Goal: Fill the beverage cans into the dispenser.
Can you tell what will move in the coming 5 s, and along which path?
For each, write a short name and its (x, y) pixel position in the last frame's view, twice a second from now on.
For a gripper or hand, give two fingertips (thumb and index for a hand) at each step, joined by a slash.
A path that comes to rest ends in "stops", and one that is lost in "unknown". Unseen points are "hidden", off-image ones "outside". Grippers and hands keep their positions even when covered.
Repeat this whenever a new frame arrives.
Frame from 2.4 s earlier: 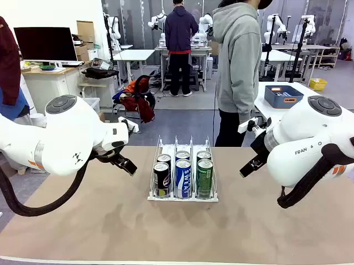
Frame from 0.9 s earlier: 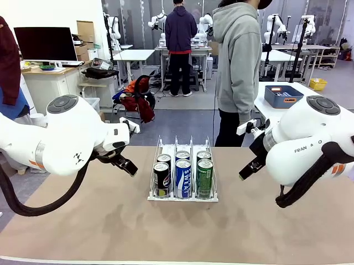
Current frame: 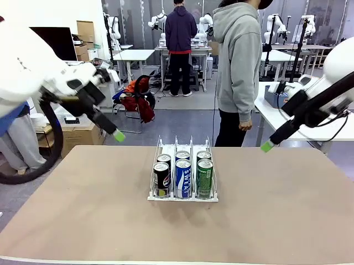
robot's left gripper: (121, 139)/(112, 131) (113, 120)/(101, 111) (112, 119)/(102, 110) (98, 89)/(92, 83) (85, 61)/(85, 57) (80, 52)/(80, 46) (81, 53)/(82, 47) (79, 35)/(74, 33) (80, 26)/(72, 23) (81, 21)/(73, 17) (84, 22)/(76, 17)
robot's right gripper: (274, 143)/(264, 149) (289, 121)/(281, 128) (288, 123)/(281, 130) (309, 86)/(306, 89) (330, 46)/(327, 47) (334, 28)/(329, 27) (334, 28)/(330, 28) (334, 28)/(330, 28) (334, 28)/(330, 28) (335, 28)/(329, 28) (336, 26)/(328, 27)

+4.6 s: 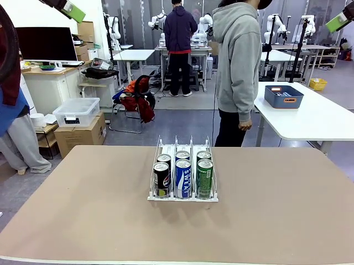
green soda can: hidden hidden hidden hidden hidden hidden hidden (261, 83) (233, 94) (186, 99) (170, 102)
blue plastic basket with orange handles: (284, 97) (284, 97) (284, 97) (284, 97) (284, 97) (284, 97) (279, 84) (266, 85) (239, 96) (189, 102) (170, 106)
blue and white drink can: (283, 96) (283, 96) (283, 96) (283, 96) hidden hidden (281, 83) (267, 85) hidden hidden hidden
hand on the left: (250, 127)/(247, 130) (250, 127)/(247, 130) (250, 127)/(247, 130) (250, 126)/(247, 128) (280, 101)/(277, 106) (291, 98)/(286, 104) (285, 86)/(279, 90) (254, 86)/(251, 90) (217, 93)/(215, 99) (161, 93)/(158, 99) (144, 96)/(138, 100)
hand on the right: outside outside outside outside (270, 81)/(274, 82) (274, 84)/(278, 86) (274, 72)/(278, 74) (274, 73)/(278, 76) (257, 85)/(262, 89) (218, 91)/(222, 97) (201, 95)/(205, 101)

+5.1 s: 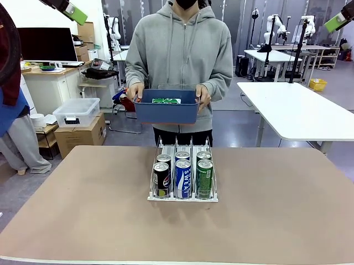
green soda can: (166, 102) (169, 105) (175, 102) (181, 101) (193, 96) (221, 68) (240, 63) (252, 72) (251, 68) (258, 66) (256, 65)
blue plastic basket with orange handles: (166, 107) (169, 110) (175, 107) (183, 106) (186, 108) (179, 105) (173, 105) (168, 108) (167, 105) (169, 105) (172, 105)
hand on the left: (140, 97)/(134, 100) (142, 102)/(135, 105) (147, 98)/(140, 103) (155, 94)/(148, 100) (158, 98)/(153, 104) (151, 95)/(145, 99) (146, 95)/(138, 99) (140, 99)/(133, 102) (140, 95)/(132, 98) (144, 94)/(136, 97) (146, 94)/(138, 98)
hand on the right: (198, 96)/(201, 102) (201, 98)/(205, 105) (202, 95)/(205, 102) (184, 97)/(187, 100) (194, 92)/(195, 99) (221, 70)/(217, 74) (236, 64)/(235, 71) (243, 70)/(252, 82) (240, 66)/(250, 79) (246, 63)/(257, 77) (245, 63)/(255, 76)

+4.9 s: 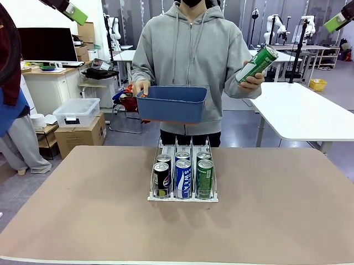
robot's right gripper: (336, 27)/(328, 28) (311, 35)/(300, 37) (289, 43)/(280, 44) (277, 46)/(269, 47) (278, 46)/(270, 47) (274, 50)/(266, 52) (268, 53)/(259, 55) (265, 57)/(256, 60) (265, 57)/(256, 60) stops

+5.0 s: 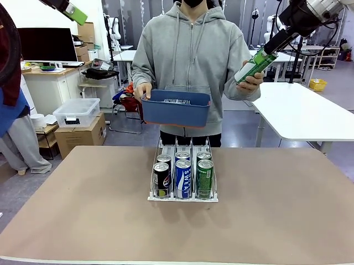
green soda can: (256, 67) (257, 68) (256, 68) (257, 67) (257, 68) (257, 69) (257, 69) (257, 69) (264, 74) (280, 94) (261, 131)
blue plastic basket with orange handles: (176, 108) (178, 109) (175, 109) (177, 108) (175, 108) (173, 109) (172, 109) (179, 105) (187, 101) stops
blue and white drink can: (177, 103) (178, 103) (176, 103) (177, 103) (176, 103) (174, 103) (172, 103) (179, 100) (186, 96) stops
hand on the left: (149, 97)/(142, 102) (149, 98)/(142, 103) (148, 97)/(141, 102) (149, 97)/(142, 102) (148, 97)/(140, 102) (145, 98)/(138, 102) (143, 100)/(136, 104) (150, 95)/(143, 100) (159, 91)/(153, 97) stops
hand on the right: (245, 62)/(255, 76) (246, 63)/(256, 77) (245, 63)/(256, 76) (246, 63)/(256, 76) (247, 61)/(261, 78) (257, 57)/(282, 88) (261, 73)/(278, 98) (226, 85)/(235, 99) (217, 87)/(222, 98) stops
robot's right gripper: (264, 60)/(256, 62) (263, 62)/(257, 63) (262, 61)/(257, 63) (263, 61)/(258, 62) (263, 61)/(257, 62) (262, 61)/(257, 63) (262, 61)/(257, 63) (262, 61)/(257, 63) (270, 66)/(264, 68) (287, 84)/(278, 89) (266, 122)/(258, 128)

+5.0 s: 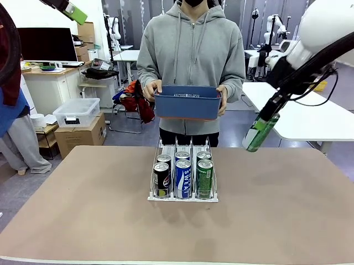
green soda can: (261, 131) (257, 134) (252, 138) (241, 147) (232, 155) (226, 162) (221, 168) (217, 173) (217, 172) (212, 173) (211, 172)
robot's right gripper: (266, 122)/(258, 128) (257, 127)/(251, 134) (259, 127)/(252, 134) (251, 134)/(243, 140) (238, 146)/(227, 152) (230, 155)/(219, 161) (225, 161)/(215, 167) (223, 164)/(213, 171) (223, 163)/(212, 170) (219, 165)/(208, 171) (215, 161)/(205, 167)

